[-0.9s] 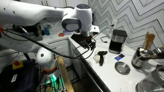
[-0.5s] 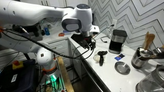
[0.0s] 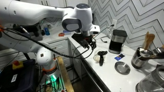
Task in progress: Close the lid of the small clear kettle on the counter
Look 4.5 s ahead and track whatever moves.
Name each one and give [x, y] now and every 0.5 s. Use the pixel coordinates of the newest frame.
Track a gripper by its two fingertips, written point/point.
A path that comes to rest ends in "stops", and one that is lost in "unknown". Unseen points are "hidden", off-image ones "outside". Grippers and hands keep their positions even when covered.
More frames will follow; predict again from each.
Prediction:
gripper: [93, 50]/[86, 45] [96, 49]/[91, 44] [98, 49]/[94, 44] [101, 50]/[96, 44] [103, 51]/[98, 45] [103, 53]/[99, 47] [102, 54]/[99, 48] [101, 53]/[98, 47] [100, 52]/[97, 46] [99, 52]/[96, 46]

